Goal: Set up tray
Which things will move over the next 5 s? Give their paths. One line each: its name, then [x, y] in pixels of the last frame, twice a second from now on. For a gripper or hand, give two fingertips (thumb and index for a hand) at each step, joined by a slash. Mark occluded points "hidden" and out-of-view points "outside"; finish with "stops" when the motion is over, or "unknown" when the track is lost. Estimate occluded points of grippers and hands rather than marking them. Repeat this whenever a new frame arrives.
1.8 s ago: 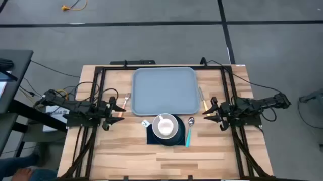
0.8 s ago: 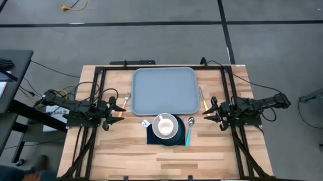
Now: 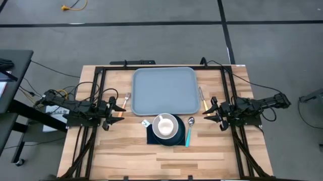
robot's left gripper: [127, 111]/[125, 119] [127, 111]/[125, 119] [127, 111]/[125, 119] [127, 111]/[125, 119] [127, 111]/[125, 118] [127, 110]/[125, 118] [123, 105]/[121, 113] [128, 104]/[127, 111] [149, 104]/[150, 112] [162, 116]/[161, 124] [164, 117]/[163, 125]
robot's right gripper: [203, 118]/[202, 114] [203, 118]/[202, 114] [203, 118]/[202, 114] [203, 118]/[202, 114] [213, 111]/[211, 107] [221, 104]/[219, 100] [195, 112]/[195, 108] [191, 110]/[191, 106] [190, 106]/[190, 103] [190, 104]/[191, 102] [190, 112]/[191, 108]

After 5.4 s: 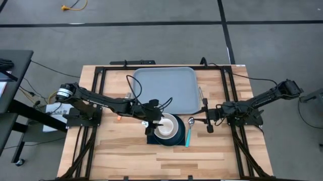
robot's left gripper: [164, 117]/[163, 125] [163, 125]/[160, 133] [162, 116]/[160, 124] [164, 113]/[163, 118] [169, 120]/[168, 124] [166, 118]/[165, 122] [160, 127]/[159, 130] [162, 128]/[160, 131] [162, 129]/[159, 132] [162, 127]/[160, 130] [161, 128]/[161, 129]

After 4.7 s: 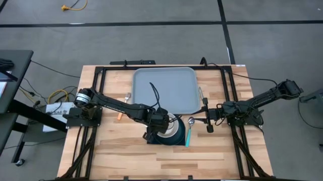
small white cup: [166, 124] [165, 123] [164, 119] [162, 114] [157, 105] [146, 90] [141, 79] [142, 75] stops
robot's left gripper: [162, 127]/[160, 130] [161, 128]/[161, 129] [163, 128]/[163, 128] [162, 125]/[162, 125] [153, 113]/[152, 113] [145, 95]/[145, 95] [136, 80]/[136, 81] [137, 79]/[137, 80] stops

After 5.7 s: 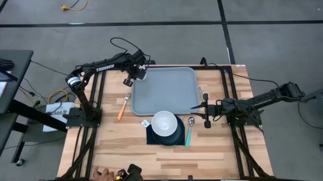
human hand on the left: [117, 177]/[113, 172] [119, 174]/[112, 172] [121, 171]/[112, 171] [119, 170]/[111, 173] [111, 178]/[99, 177] outside outside outside outside outside outside
robot's left gripper: [137, 77]/[137, 77] [137, 76]/[137, 77] [137, 75]/[136, 77] [137, 74]/[136, 77] [135, 70]/[134, 74] [138, 93]/[139, 96] [144, 117]/[142, 121] [142, 117]/[140, 122] [141, 110]/[140, 114] [142, 111]/[142, 115] [151, 113]/[150, 117]

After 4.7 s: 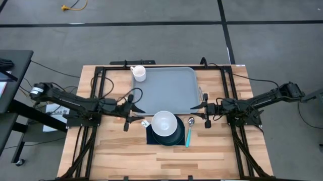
robot's left gripper: [146, 113]/[145, 117] [152, 112]/[152, 117] [151, 113]/[151, 117] [151, 113]/[151, 118] [150, 113]/[150, 118] [148, 115]/[148, 119] [147, 115]/[147, 119] [148, 115]/[148, 119] [149, 117]/[148, 121] [149, 119]/[148, 123] [155, 124]/[152, 127]
robot's right gripper: [190, 113]/[190, 109] [190, 113]/[190, 109] [190, 116]/[189, 112] [188, 125]/[187, 121] [181, 123]/[180, 119] [181, 118]/[181, 115] [182, 122]/[183, 119] stops

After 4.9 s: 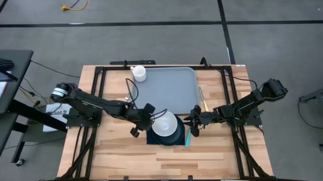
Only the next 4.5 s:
white bowl: [165, 124] [165, 124] [165, 124] [164, 124] [164, 125] [153, 124] [143, 124] [139, 126] [136, 129] [136, 130]
robot's left gripper: [154, 123]/[151, 126] [154, 125]/[151, 128] [154, 125]/[151, 128] [155, 127]/[152, 130] [155, 127]/[152, 129] [155, 123]/[155, 123] [135, 132]/[135, 132] [130, 140]/[130, 140] [130, 141]/[130, 142] [130, 140]/[127, 145]

